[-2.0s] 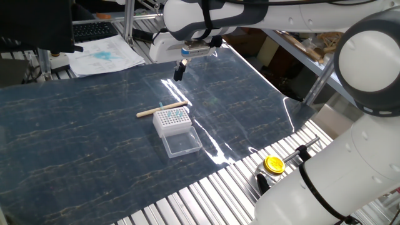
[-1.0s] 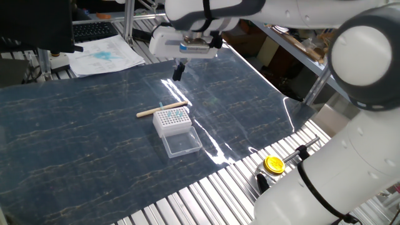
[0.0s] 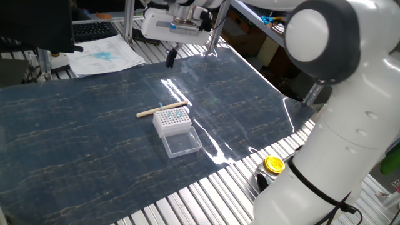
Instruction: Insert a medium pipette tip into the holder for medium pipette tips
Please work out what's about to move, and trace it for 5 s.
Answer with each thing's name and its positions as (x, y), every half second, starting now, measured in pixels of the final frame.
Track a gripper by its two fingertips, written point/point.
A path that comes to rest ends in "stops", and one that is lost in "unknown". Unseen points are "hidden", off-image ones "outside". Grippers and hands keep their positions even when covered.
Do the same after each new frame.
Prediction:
gripper: (169, 67)/(169, 67) (167, 62)/(167, 62) (167, 61)/(167, 61) (166, 61)/(166, 61) (167, 61)/(167, 61) (167, 61)/(167, 61) (164, 66)/(164, 66) (162, 73)/(162, 73) (161, 80)/(161, 80) (160, 85)/(160, 85) (160, 88)/(160, 88)

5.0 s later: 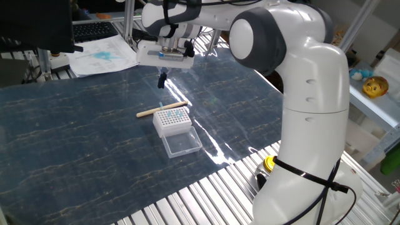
gripper: (161, 88)/(161, 88) (161, 88)/(161, 88) (161, 88)/(161, 88) (159, 90)/(159, 90) (158, 92)/(158, 92) (161, 94)/(161, 94) (161, 96)/(161, 96) (161, 96)/(161, 96) (161, 96)/(161, 96) (170, 100)/(150, 101) (169, 102)/(150, 104)

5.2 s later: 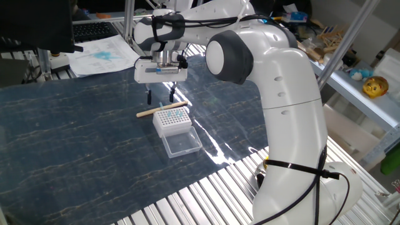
gripper: (170, 102)/(150, 104) (170, 102)/(151, 105) (170, 103)/(152, 107) (170, 104)/(152, 108) (171, 103)/(152, 108) (171, 103)/(153, 108) (171, 103)/(153, 108) (171, 103)/(153, 108) (171, 103)/(153, 108) (171, 103)/(153, 108) (163, 103)/(162, 103)

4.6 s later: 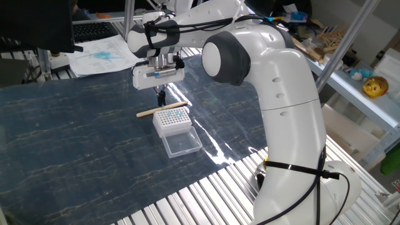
light blue pipette tip: (163, 107) (164, 103) (165, 100) (165, 97) (166, 95) stops
gripper: (168, 104)/(155, 108) (163, 101)/(163, 101) (164, 96)/(163, 96) (165, 92)/(164, 92) (164, 90)/(163, 90) (164, 89)/(163, 89) stops

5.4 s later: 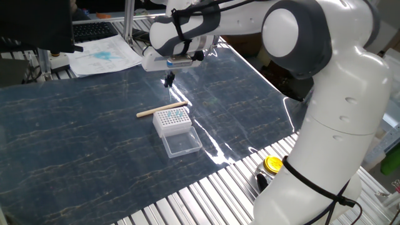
light blue pipette tip: (169, 93) (171, 97) (171, 99) (172, 102) (172, 103) (173, 105) (173, 109) (174, 111) (174, 113) stops
gripper: (168, 86)/(167, 86) (169, 90)/(169, 90) (171, 94)/(170, 94) (171, 96)/(170, 96) (171, 97)/(170, 97) (171, 100)/(170, 100) (172, 103)/(171, 103) (173, 105)/(172, 105) stops

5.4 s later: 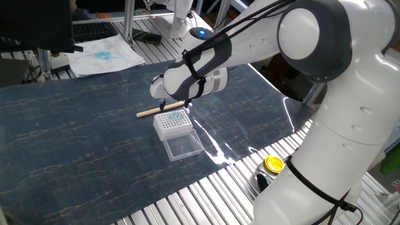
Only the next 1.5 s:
gripper: (173, 108)/(172, 108) (184, 107)/(163, 110) (187, 104)/(165, 107) (190, 95)/(168, 97)

